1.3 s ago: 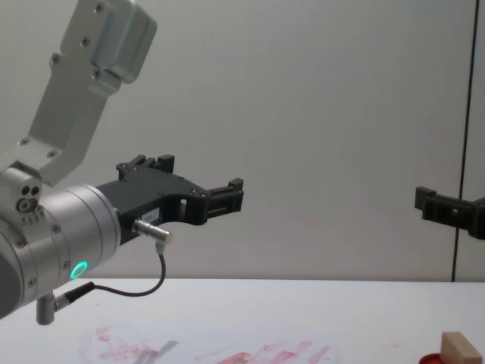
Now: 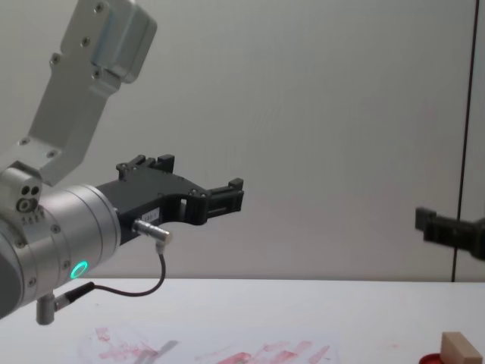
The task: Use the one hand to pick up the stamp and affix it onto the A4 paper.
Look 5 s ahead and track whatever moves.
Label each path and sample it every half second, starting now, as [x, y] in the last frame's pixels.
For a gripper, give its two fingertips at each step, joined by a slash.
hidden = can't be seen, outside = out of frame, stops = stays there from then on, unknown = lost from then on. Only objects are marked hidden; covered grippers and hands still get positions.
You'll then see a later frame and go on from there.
wooden stamp: [461, 353] [461, 353] [460, 353] [459, 353] [457, 353] [444, 341] [415, 320] [369, 324] [322, 344] [291, 359] [288, 362]
round red ink pad: [448, 362] [448, 362] [448, 362] [447, 362] [446, 362] [438, 362] [438, 362] hidden hidden hidden [438, 362]
robot's right gripper: [417, 218]/[483, 202] [423, 279]/outside [426, 316]/outside [411, 341]/[475, 330] [407, 355]/[450, 348] [420, 331]/[435, 327] [395, 300]/[410, 295] [330, 305]/[344, 299] [283, 333]/[296, 326] [267, 358]/[281, 350] outside/[278, 358]

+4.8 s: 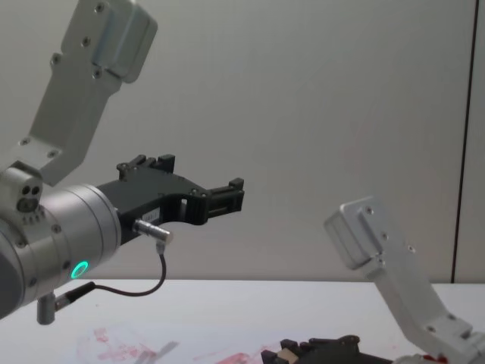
wooden stamp: [287, 362] [288, 362] [317, 306] [370, 292] [412, 312] [429, 332] [429, 337] [432, 339] [435, 345] [436, 352] [438, 353]
robot's right gripper: [265, 362]/[278, 356] outside/[279, 357] [294, 292]/[308, 286] [348, 277]/[361, 271] [390, 299]/[404, 293] [407, 318]/[420, 313] [405, 323]/[418, 318] [408, 323]/[422, 317] [412, 331]/[425, 326] [405, 347]/[432, 336] [394, 329]/[448, 307]

